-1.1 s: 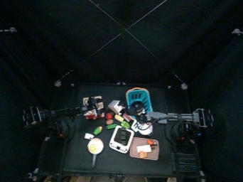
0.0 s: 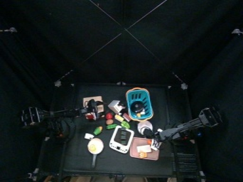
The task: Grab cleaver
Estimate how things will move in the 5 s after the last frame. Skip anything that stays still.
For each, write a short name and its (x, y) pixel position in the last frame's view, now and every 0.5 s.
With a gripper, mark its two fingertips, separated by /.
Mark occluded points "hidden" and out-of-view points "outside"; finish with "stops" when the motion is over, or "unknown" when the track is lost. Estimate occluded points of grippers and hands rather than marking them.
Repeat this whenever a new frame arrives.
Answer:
robot's right gripper: (153, 146)/(155, 140) (154, 148)/(156, 142) (154, 147)/(156, 141) (153, 144)/(156, 140) (153, 145)/(156, 140) (153, 146)/(156, 142) (153, 147)/(156, 142) (153, 148)/(156, 143) (154, 148)/(156, 143) (154, 151)/(157, 144) (154, 152)/(156, 145)

